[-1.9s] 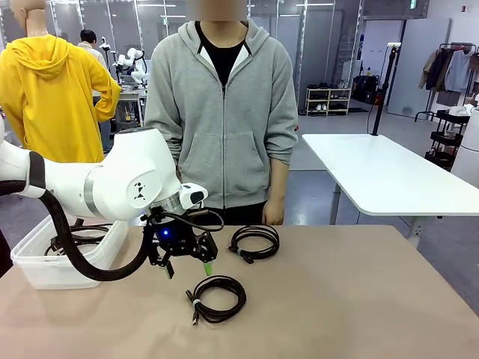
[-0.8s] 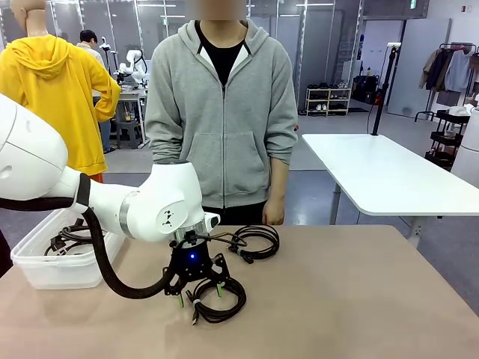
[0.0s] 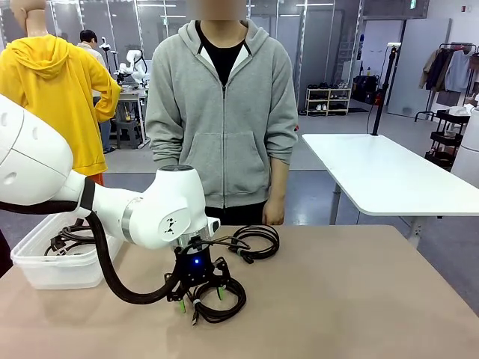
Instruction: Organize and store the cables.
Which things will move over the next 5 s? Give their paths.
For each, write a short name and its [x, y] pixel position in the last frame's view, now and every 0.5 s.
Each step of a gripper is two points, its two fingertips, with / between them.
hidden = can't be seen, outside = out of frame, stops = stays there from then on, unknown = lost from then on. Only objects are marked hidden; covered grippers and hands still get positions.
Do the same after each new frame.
coiled black cable: [217, 300] [217, 300] [219, 298] [219, 293] [203, 266] [189, 250] [146, 228] [102, 205] [88, 209] [80, 221] [75, 231]
robot's left gripper: [219, 299]/[186, 310] [205, 299]/[184, 306] [201, 303]/[192, 306] [200, 297]/[192, 299] [180, 266]/[171, 267] [178, 257]/[168, 258] [173, 253]/[164, 253] [95, 205]/[85, 205] [35, 196]/[26, 196] [51, 213]/[43, 214] [64, 225]/[36, 228]

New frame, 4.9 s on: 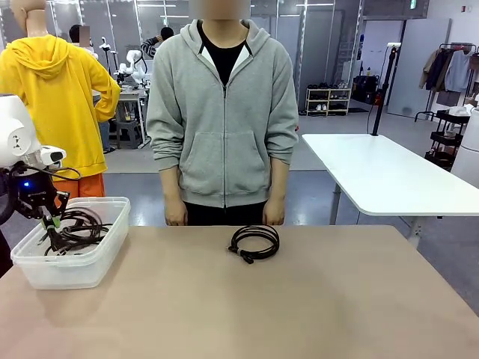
robot's left gripper: [62, 224]/[40, 227] [65, 227]/[34, 231] [66, 212]/[31, 218] [66, 219]/[31, 224] [66, 217]/[31, 222] [66, 217]/[31, 222] [58, 215]/[22, 219] [43, 224]/[5, 225] [97, 222]/[69, 216] [145, 221]/[122, 210] [144, 220]/[121, 209]
robot's right gripper: outside outside outside outside outside outside outside [459, 231]/[475, 266] outside outside outside

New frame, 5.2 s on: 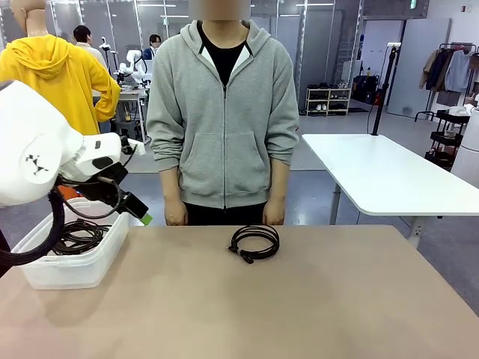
robot's left gripper: [147, 220]/[124, 209] [203, 220]/[177, 213] [229, 210]/[201, 205] [242, 207]/[211, 204] [250, 208]/[219, 206] [251, 208]/[220, 206] [253, 217]/[223, 224] [250, 221]/[225, 234] [250, 221]/[225, 234] [247, 237]/[223, 249] [248, 240]/[226, 253]

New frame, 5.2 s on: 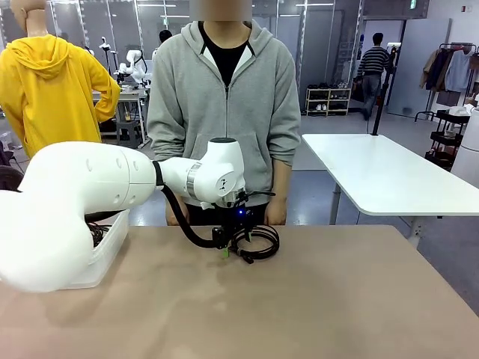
coiled black cable: [254, 243] [254, 243] [256, 243] [260, 239] [264, 228] [269, 213] [262, 209] [211, 210] [149, 211] [113, 213] [104, 203]
robot's left gripper: [248, 241]/[227, 254] [246, 246]/[232, 255] [243, 249]/[235, 254] [241, 250]/[237, 252] [248, 216]/[244, 218] [247, 212]/[243, 214] [244, 213]/[240, 214] [198, 197]/[193, 198] [123, 206]/[118, 206] [91, 204]/[85, 204] [90, 196]/[85, 195]

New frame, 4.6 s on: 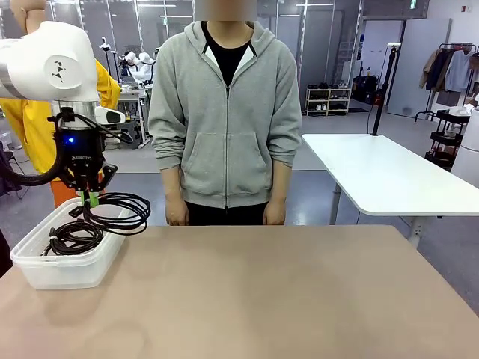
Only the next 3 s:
coiled black cable: [114, 214] [101, 200] [85, 211] [88, 221] [86, 229] stops
robot's left gripper: [93, 206]/[88, 205] [83, 193]/[78, 193] [66, 206]/[61, 206] [70, 220]/[66, 220] [74, 224]/[51, 225] [76, 219]/[49, 220] [77, 214]/[45, 214]

